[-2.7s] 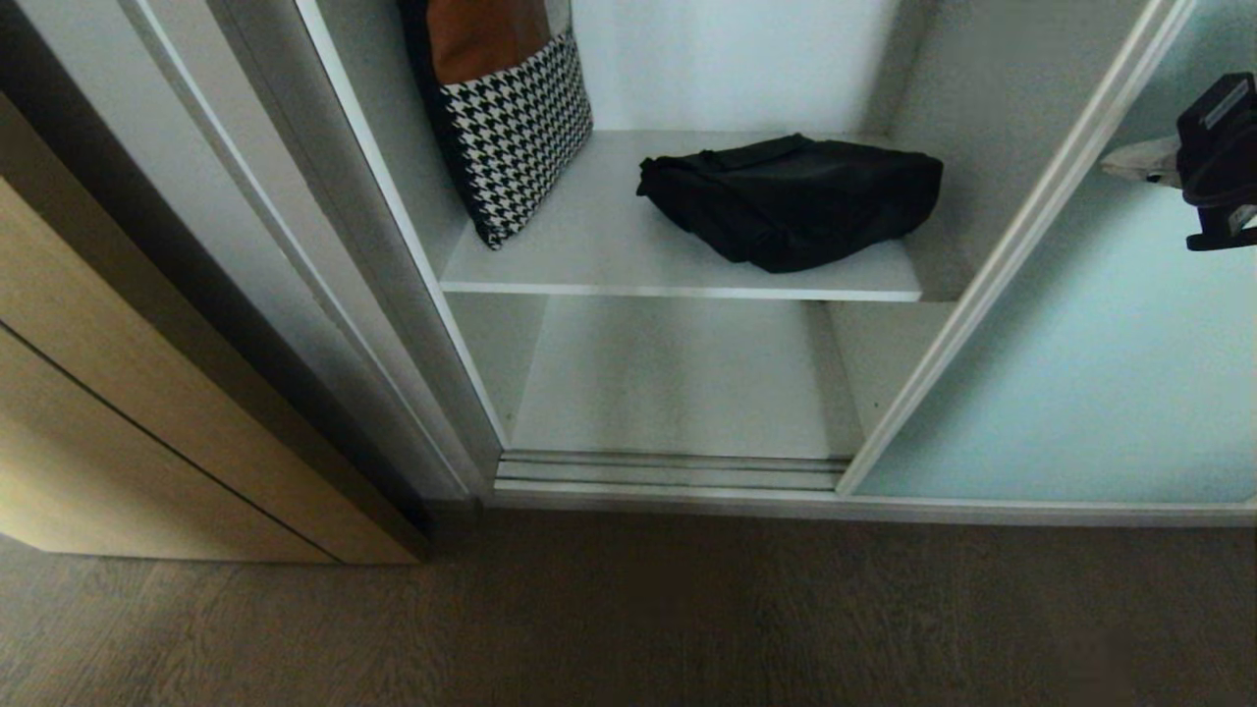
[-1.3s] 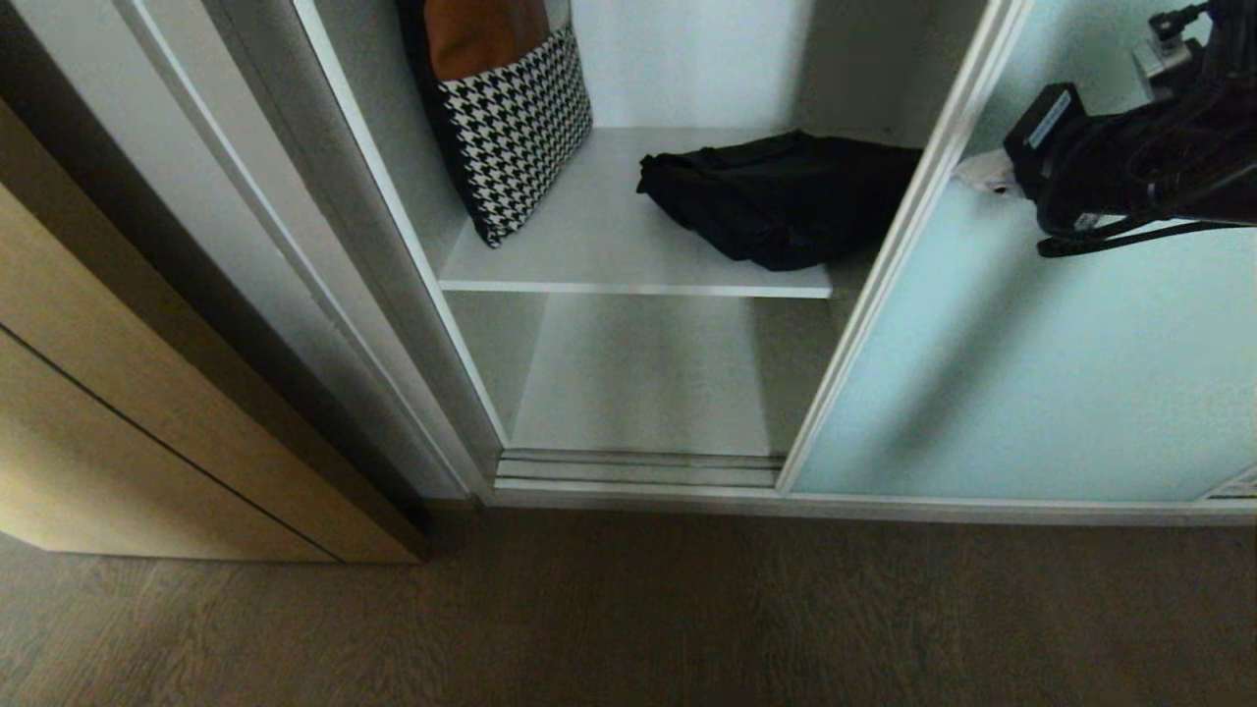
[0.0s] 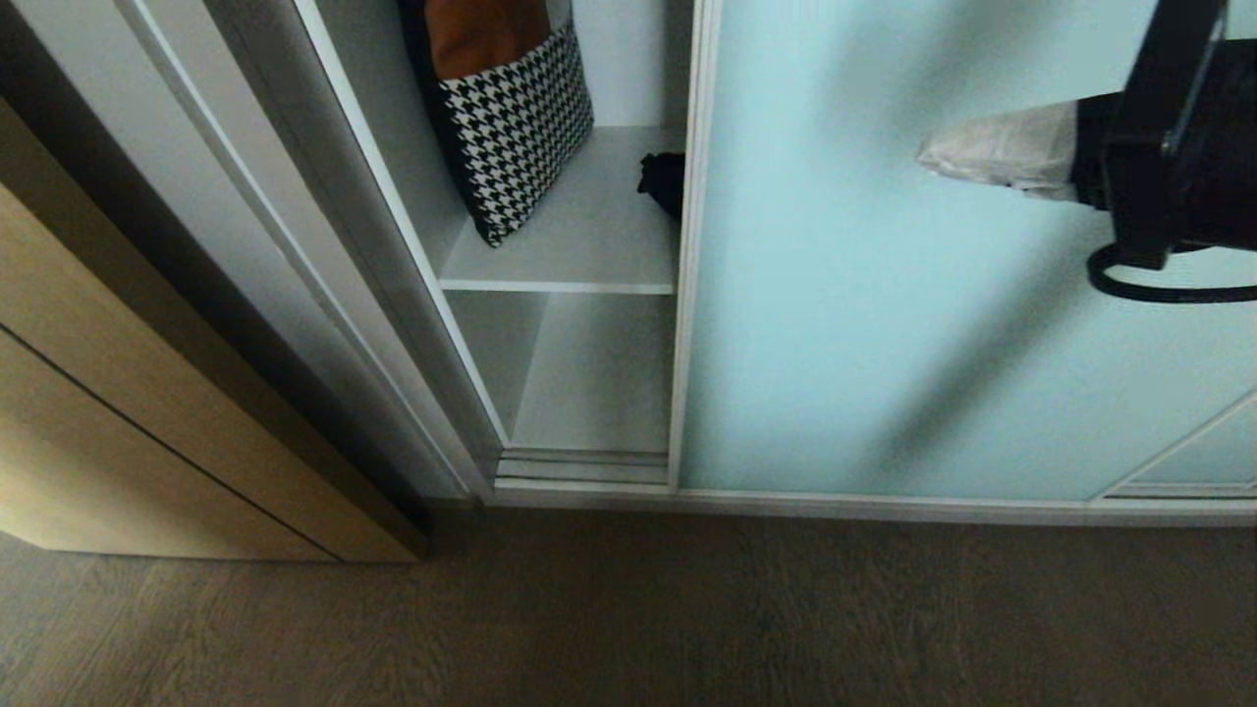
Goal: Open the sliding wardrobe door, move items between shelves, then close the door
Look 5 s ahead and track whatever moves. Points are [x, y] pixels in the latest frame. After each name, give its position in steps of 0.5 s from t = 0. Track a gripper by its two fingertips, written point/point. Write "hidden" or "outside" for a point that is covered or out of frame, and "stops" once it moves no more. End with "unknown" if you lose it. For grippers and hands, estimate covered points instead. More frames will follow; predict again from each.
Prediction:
frosted glass sliding wardrobe door: [968, 243] [955, 242] [942, 241] stops
robot's right gripper: [942, 142]/[944, 144] outside outside outside outside stops

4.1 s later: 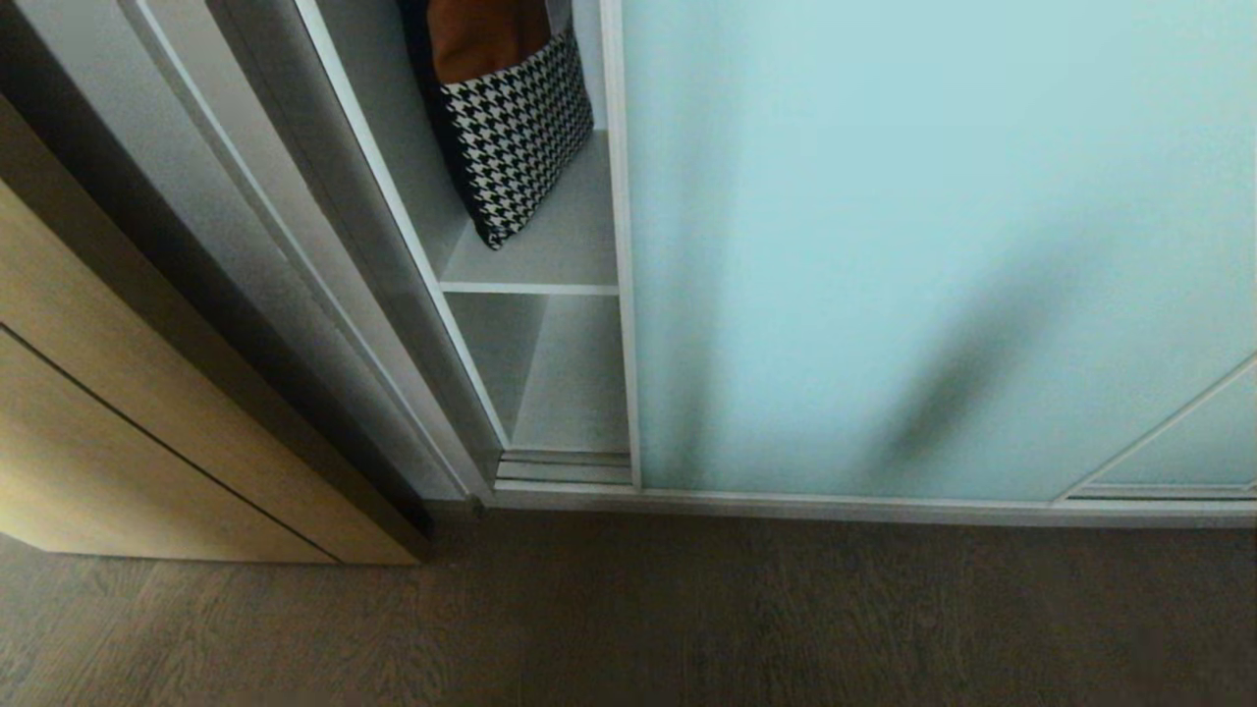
robot's left gripper: outside outside [398, 32]/[399, 31] [566, 53]/[567, 51] [630, 57]/[632, 56] [668, 114]/[670, 112] [654, 116]/[656, 116] [659, 133]/[660, 132] [660, 150]/[661, 150] [630, 156]/[631, 156] [558, 114]/[559, 113]

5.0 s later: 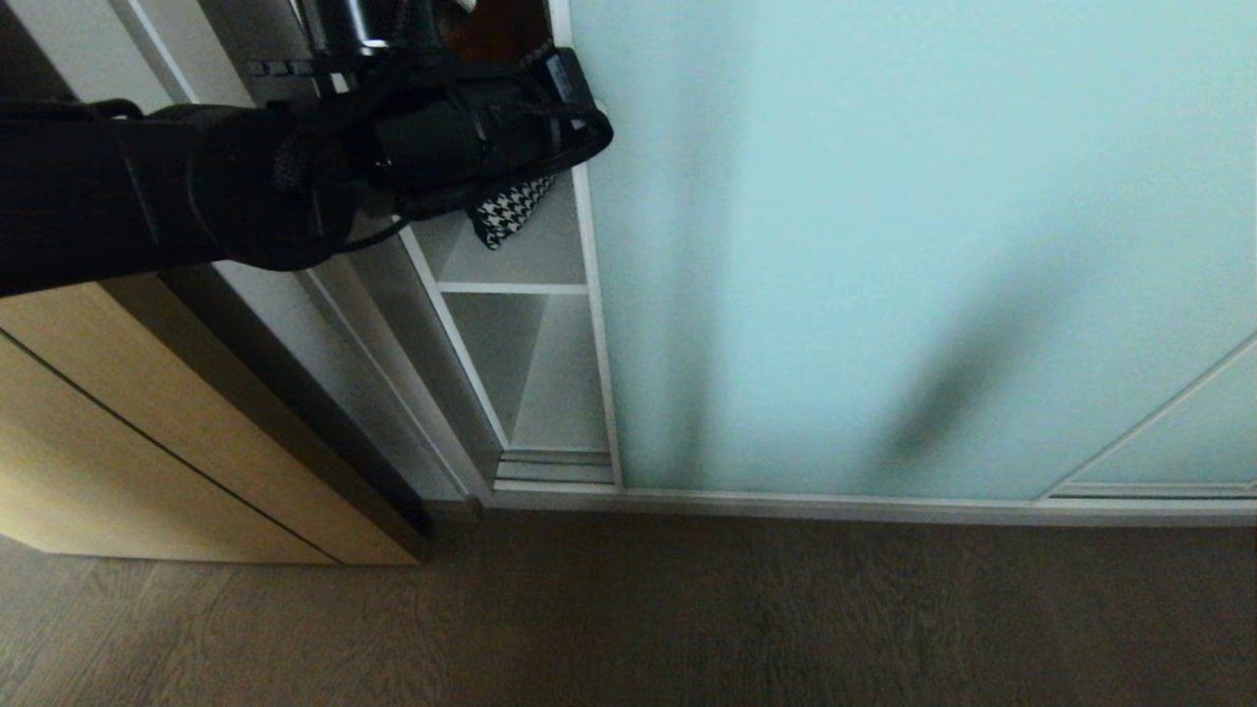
frosted glass sliding wardrobe door: [909, 236] [856, 228] [802, 221] [775, 217] [804, 221] [820, 223] stops
robot's left gripper: [558, 114]/[559, 113] [468, 113]/[469, 112] [444, 84]/[445, 83] [421, 84]/[422, 83] [398, 93]/[400, 92] [394, 92]/[395, 91] [374, 52]/[375, 51] [363, 2]/[364, 1] [427, 73]/[428, 72] [467, 134]/[468, 133] [449, 143]/[450, 142]

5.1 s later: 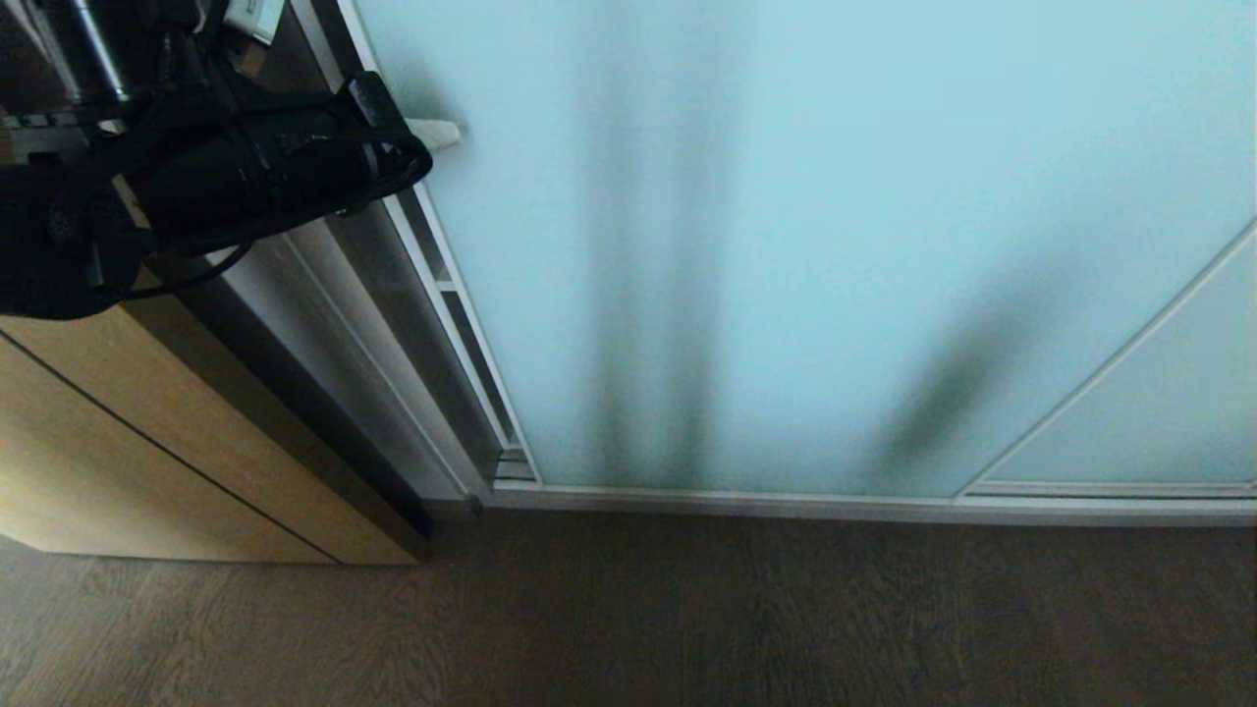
robot's left gripper: [447, 142]/[448, 141] [438, 149]/[439, 148] [400, 138]/[401, 137] [376, 120]/[377, 119] [333, 104]/[333, 103] [201, 7]/[202, 5] [45, 338]/[47, 338] outside outside outside outside

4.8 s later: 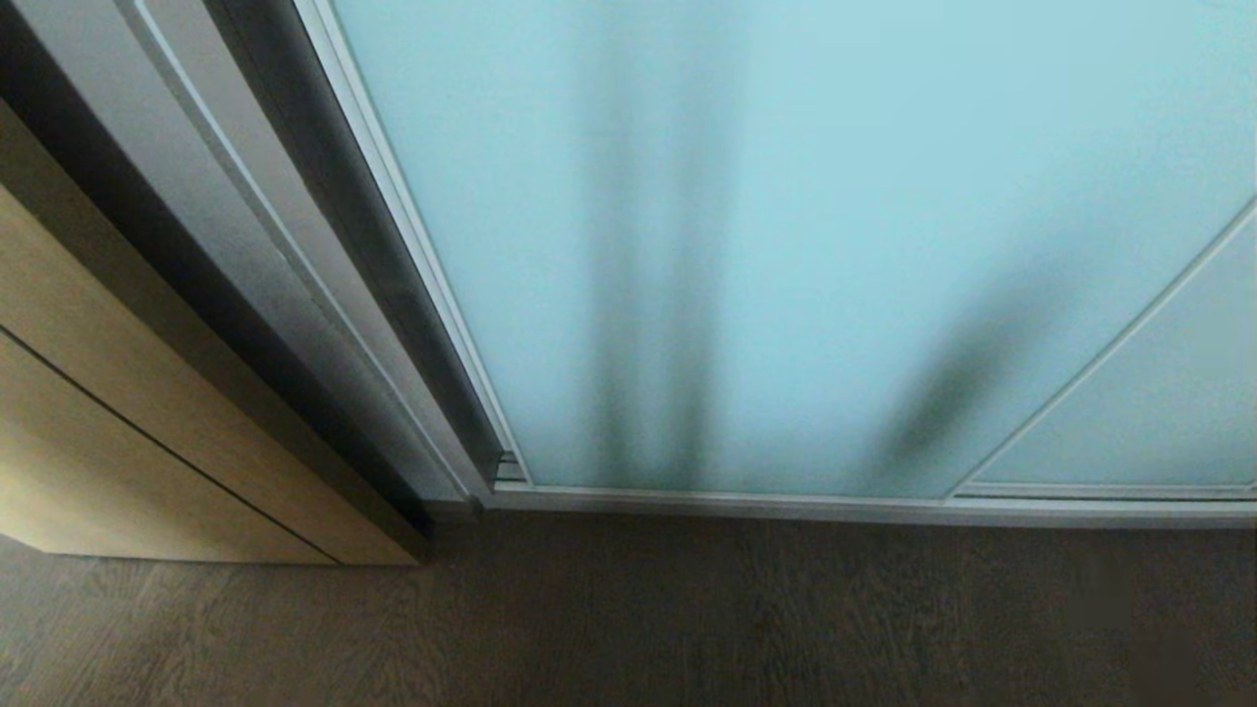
frosted glass sliding wardrobe door: [801, 220] [801, 220] [801, 220] [801, 220] [801, 220] [801, 220] [802, 220] [817, 222] [864, 230] [922, 239] [972, 245]
robot's left gripper: outside outside outside outside outside outside outside outside [440, 34]/[442, 34] [566, 38]/[568, 38] [652, 59]/[654, 59]

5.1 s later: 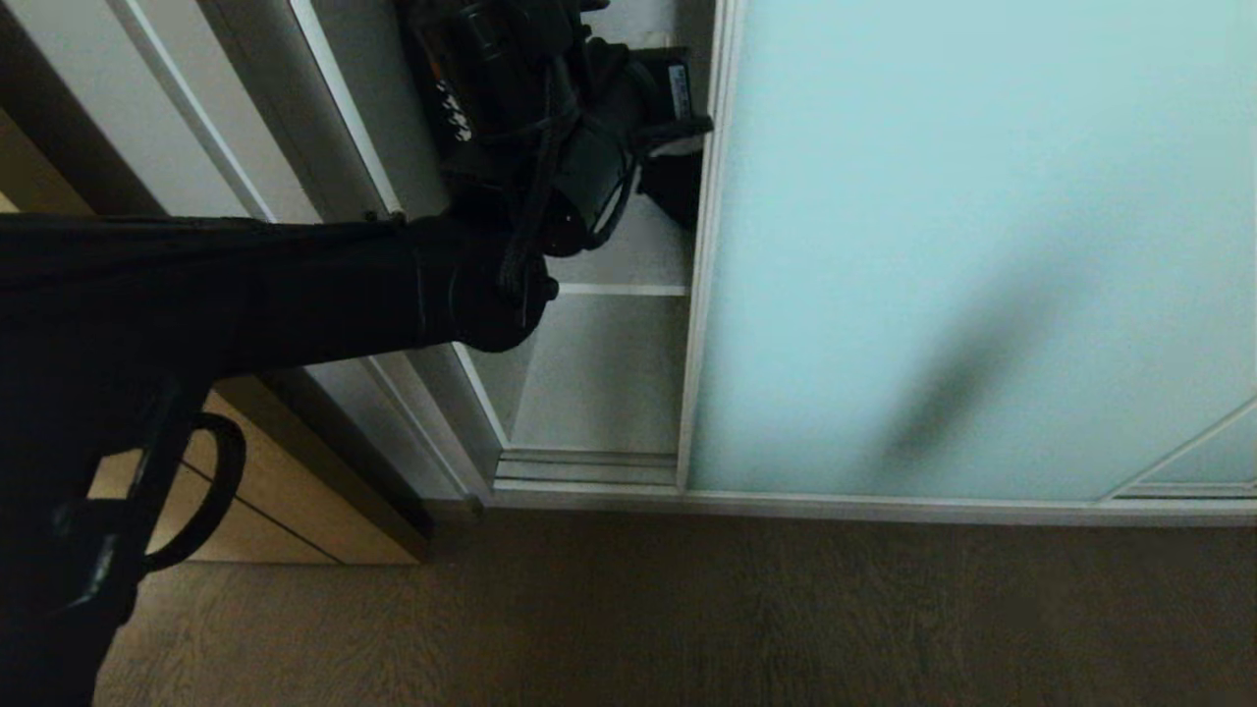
frosted glass sliding wardrobe door: [978, 245] [1014, 254] [1043, 261] [1059, 269] [1076, 276] [1091, 285] [1100, 293] [1108, 299] stops
robot's left gripper: [647, 52]/[649, 51] outside [80, 87]/[83, 87] outside outside outside stops

